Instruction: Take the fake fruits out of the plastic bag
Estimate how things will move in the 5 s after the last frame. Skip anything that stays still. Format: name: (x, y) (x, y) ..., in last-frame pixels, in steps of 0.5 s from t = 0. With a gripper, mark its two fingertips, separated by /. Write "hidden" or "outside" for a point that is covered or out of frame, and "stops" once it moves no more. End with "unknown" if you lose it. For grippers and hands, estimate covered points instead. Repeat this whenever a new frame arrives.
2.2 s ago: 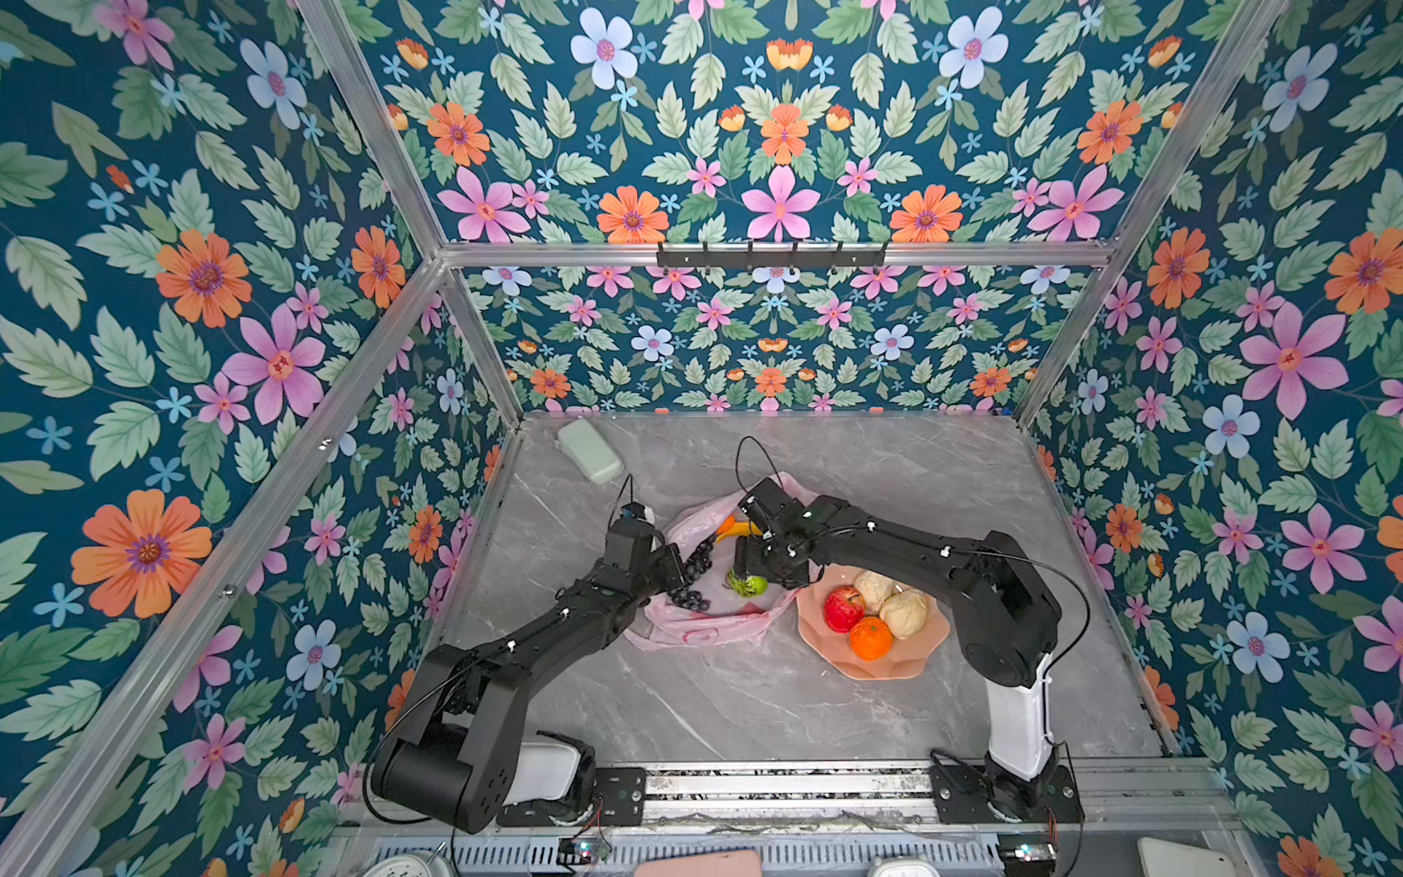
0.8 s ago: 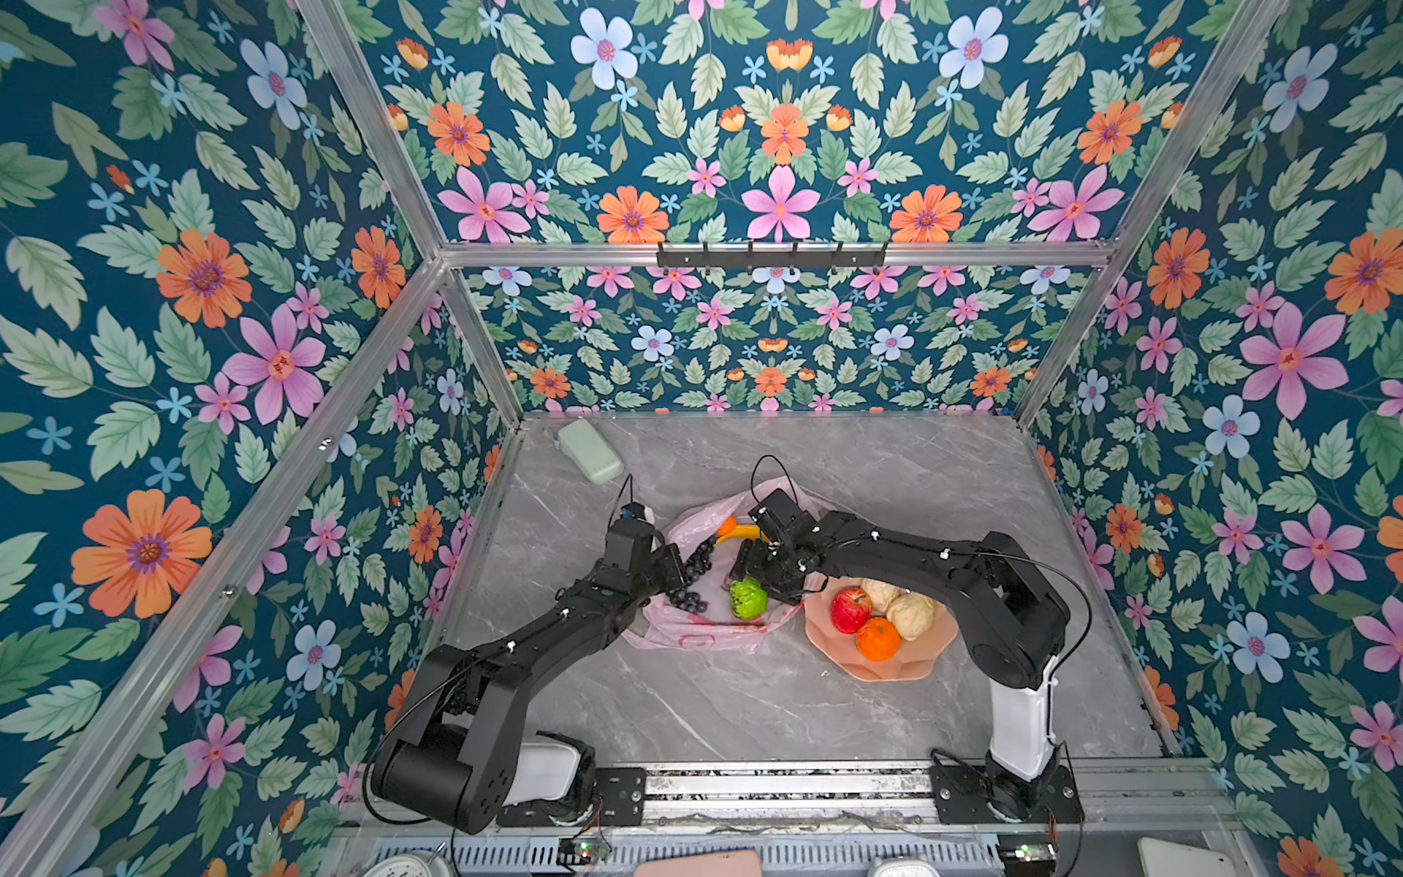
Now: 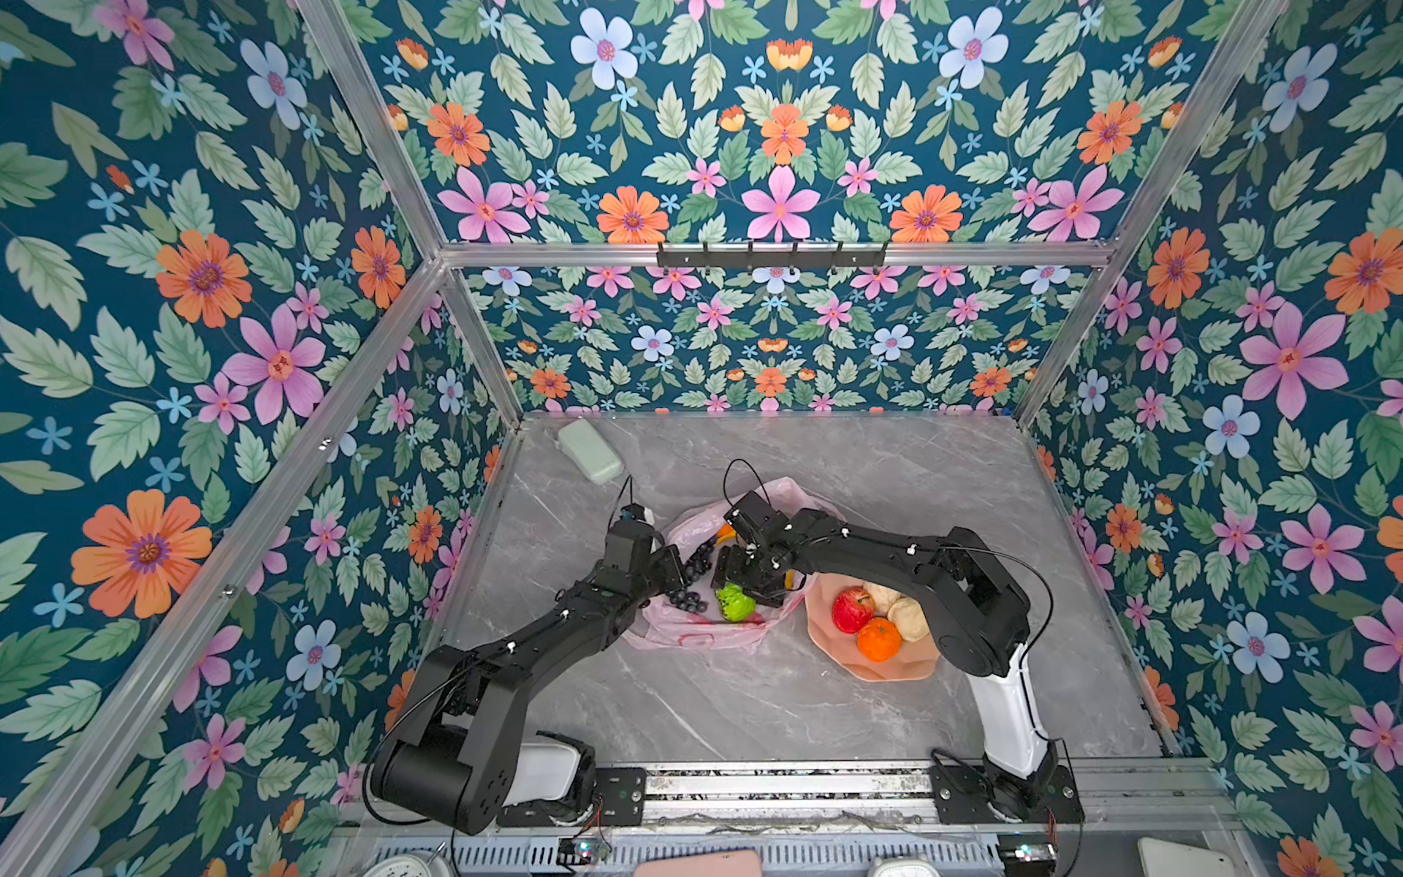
green round fruit: (737, 601) (739, 596) (787, 577) (844, 575) (854, 575) (846, 576) stops
right gripper: (717, 588)/(756, 603) (719, 583)/(756, 599) (766, 571)/(805, 580) (823, 576)/(861, 578) (836, 579)/(870, 582) (828, 579)/(861, 587) (827, 581)/(859, 589) (825, 584)/(858, 594) (822, 588)/(857, 599) (780, 567)/(808, 579) (738, 546)/(759, 560)

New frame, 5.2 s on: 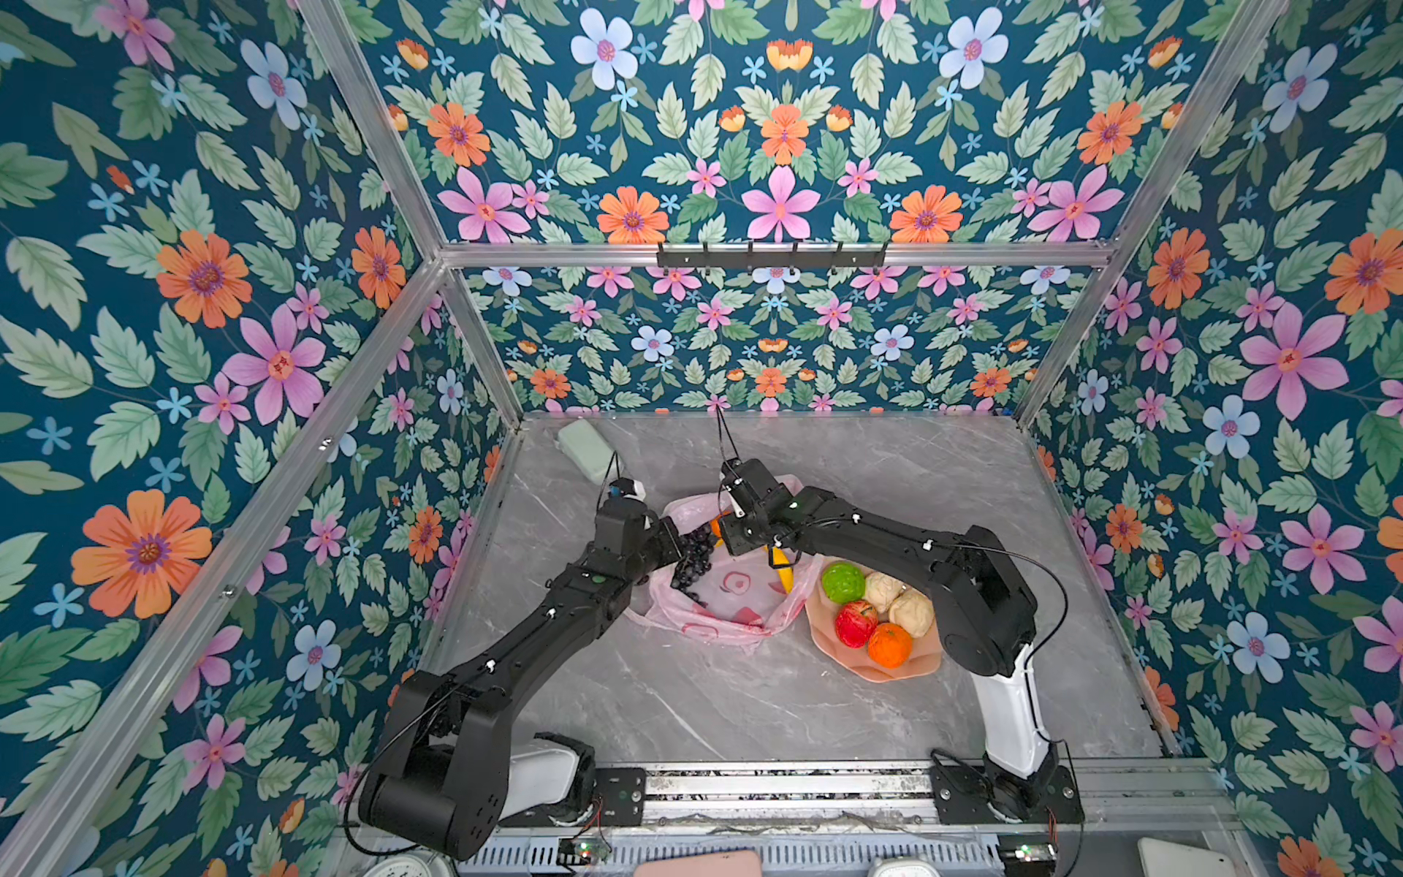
small orange fruit: (723, 528) (723, 528) (722, 528) (723, 528) (729, 528) (753, 533) (812, 555) (877, 594) (889, 607) stops
right gripper: (721, 537)/(739, 553) (708, 530)/(730, 543) (703, 531)/(732, 542) (705, 532)/(736, 542) (715, 530)/(739, 542) (743, 532)/(761, 549) (808, 550)/(818, 577) (867, 589)/(883, 610) (876, 602)/(898, 620) (875, 605)/(899, 620) (881, 616)/(908, 603)

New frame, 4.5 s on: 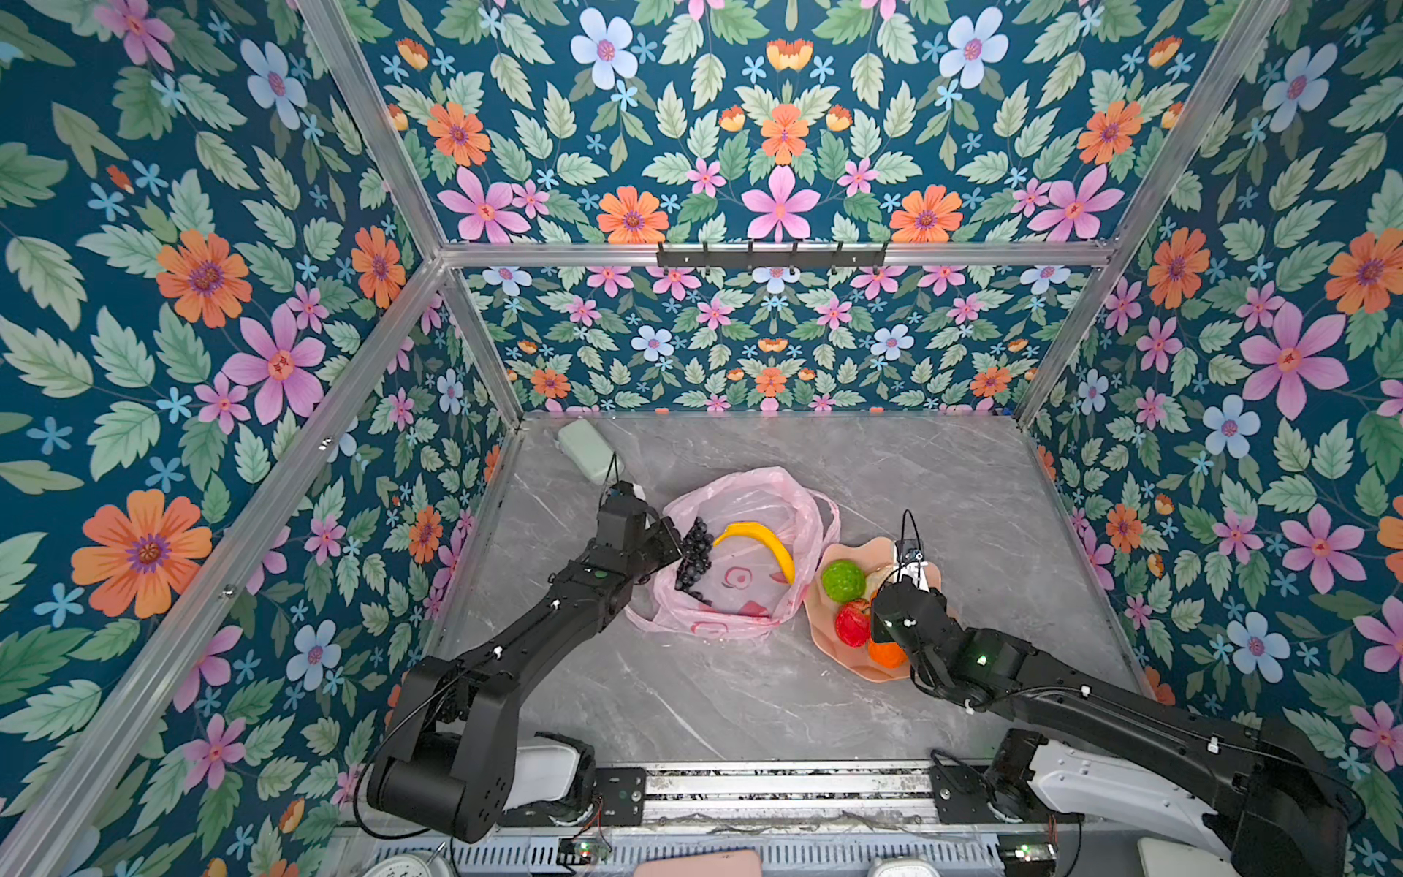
yellow banana: (763, 542) (763, 542) (763, 542) (763, 542) (763, 542) (761, 542) (759, 542) (752, 542) (752, 528) (772, 528) (849, 538)
right gripper: (875, 605)/(899, 620) (881, 616)/(908, 603) (870, 601)/(899, 592) (794, 552)/(816, 567) (758, 535)/(777, 560) (752, 542)/(772, 563) (751, 544)/(771, 559) (751, 543)/(768, 556) (752, 531)/(768, 545) (774, 535)/(792, 545) (853, 551)/(871, 556)

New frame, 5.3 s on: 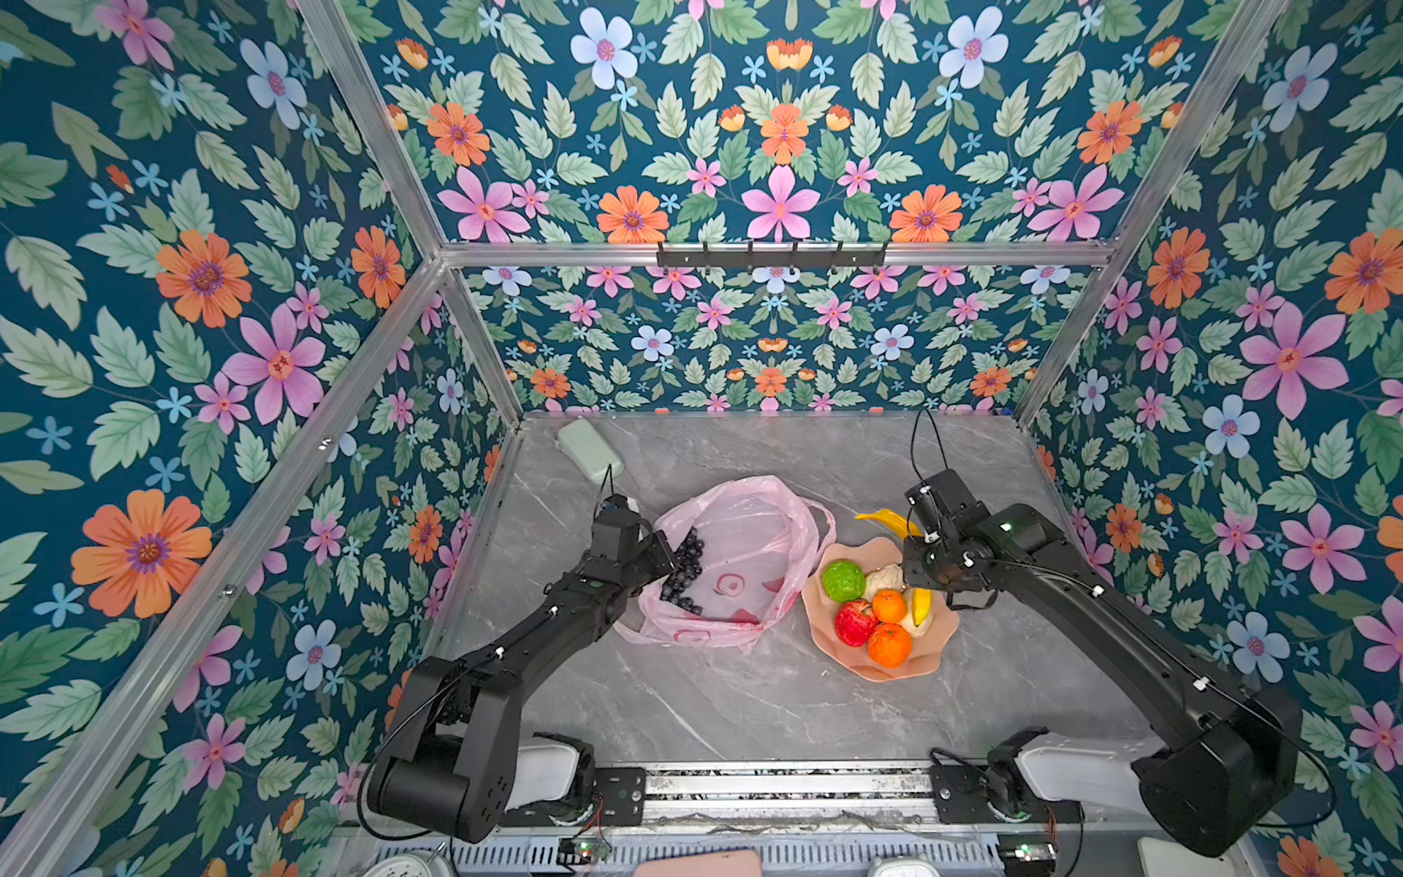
yellow banana: (903, 553) (921, 583) (934, 607) stops
left gripper: (669, 561)/(673, 557) (670, 562)/(674, 558) (671, 563)/(675, 559) (671, 563)/(675, 559) (671, 563)/(675, 559) (672, 561)/(677, 556) (660, 567)/(664, 562) (642, 574)/(647, 570) (640, 556)/(645, 552) (644, 547)/(648, 543) (649, 548)/(653, 544)
right gripper: (905, 568)/(925, 568) (918, 596)/(937, 597) (925, 618)/(946, 620) (919, 617)/(943, 622) (921, 612)/(947, 623) (902, 583)/(924, 602) (809, 554)/(823, 577) (696, 538)/(707, 561) (681, 521)/(697, 540) (673, 512)/(688, 531) (671, 511)/(686, 531)

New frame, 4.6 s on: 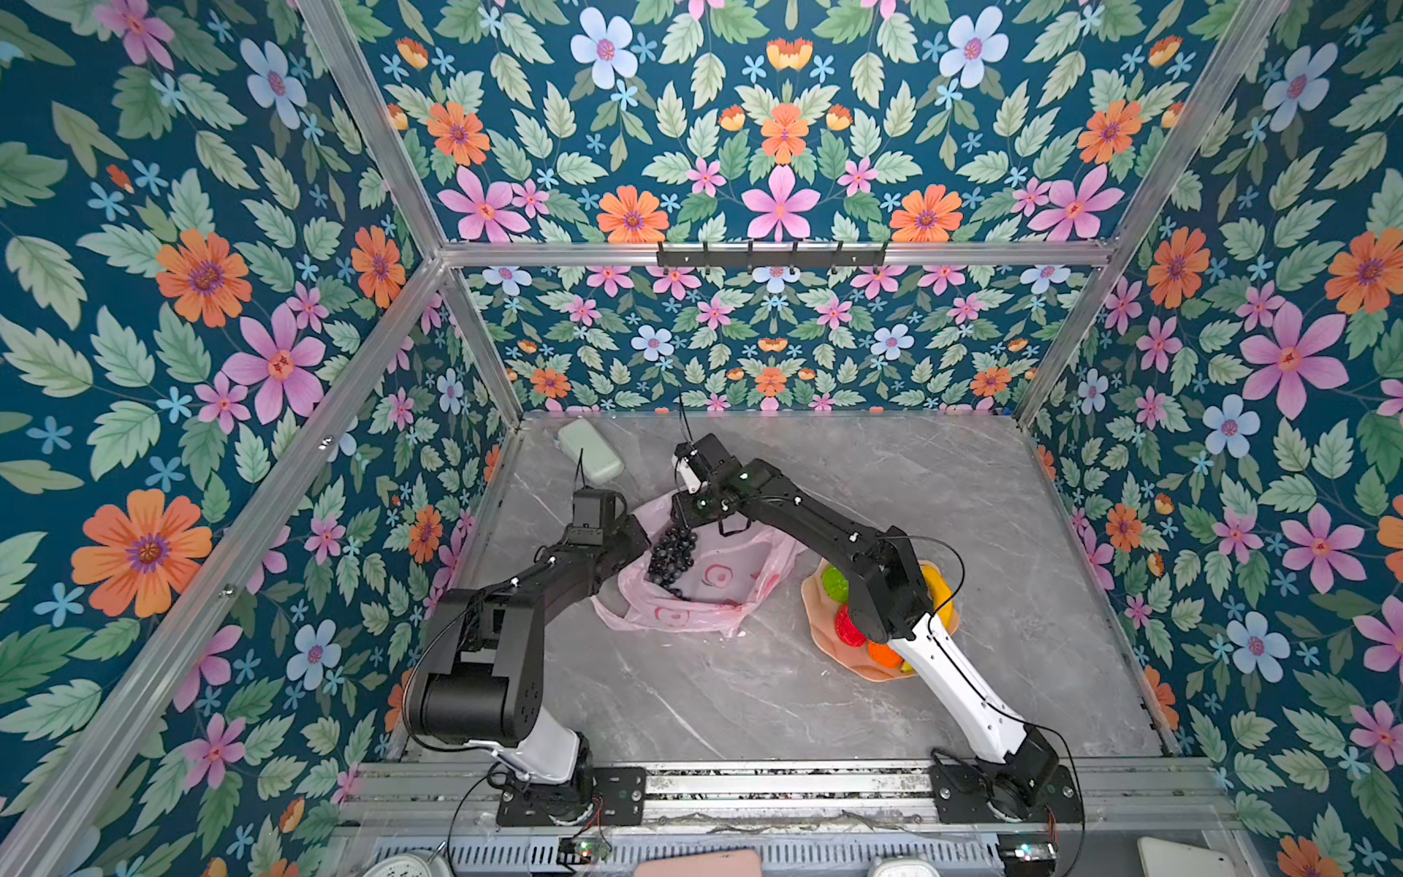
dark grape bunch: (671, 555) (674, 554) (683, 562) (690, 568) (693, 574) stops
left gripper: (645, 546)/(649, 542) (650, 549)/(654, 544) (657, 555)/(661, 550) (664, 561)/(668, 556) (666, 563)/(671, 559) (667, 564)/(671, 560) (669, 568)/(674, 564) (669, 578)/(674, 573) stops
right gripper: (671, 511)/(686, 531) (672, 512)/(688, 531) (685, 521)/(701, 537) (689, 525)/(705, 541) (691, 530)/(708, 547) (693, 535)/(710, 553) (694, 536)/(712, 554) (693, 551)/(714, 569) (688, 564)/(711, 581) stops

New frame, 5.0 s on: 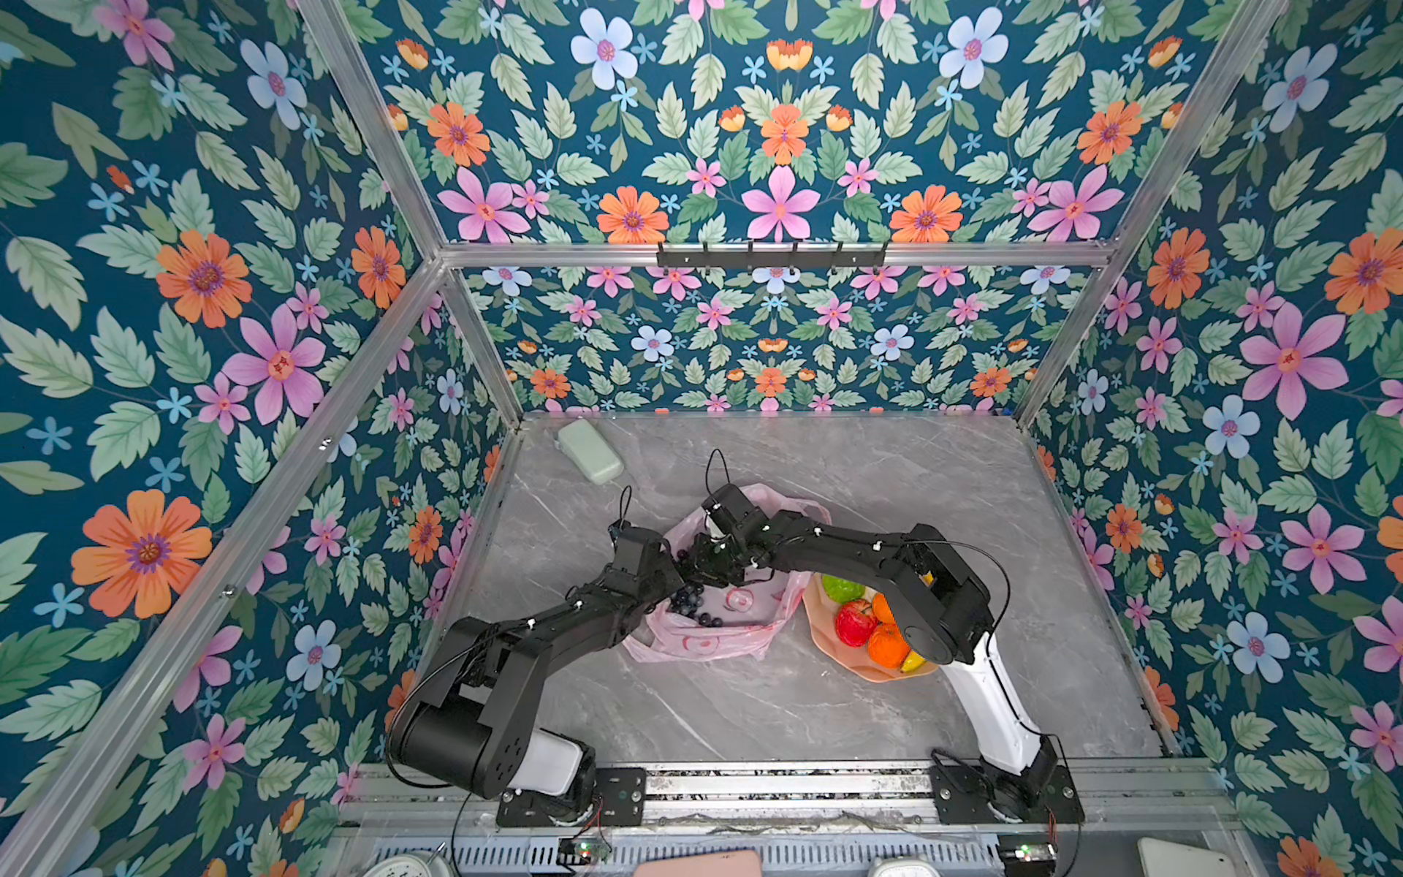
dark grape bunch: (693, 583) (695, 579) (709, 569) (754, 558) (805, 572) (834, 597) (845, 613) (851, 625) (843, 627) stops
right gripper: (686, 566)/(701, 579) (691, 559)/(704, 570) (716, 541)/(724, 555) (762, 533)/(768, 549) (812, 546)/(816, 563) (841, 573)/(846, 590) (848, 589)/(856, 605) (849, 600)/(862, 617) (834, 596)/(856, 620) stops

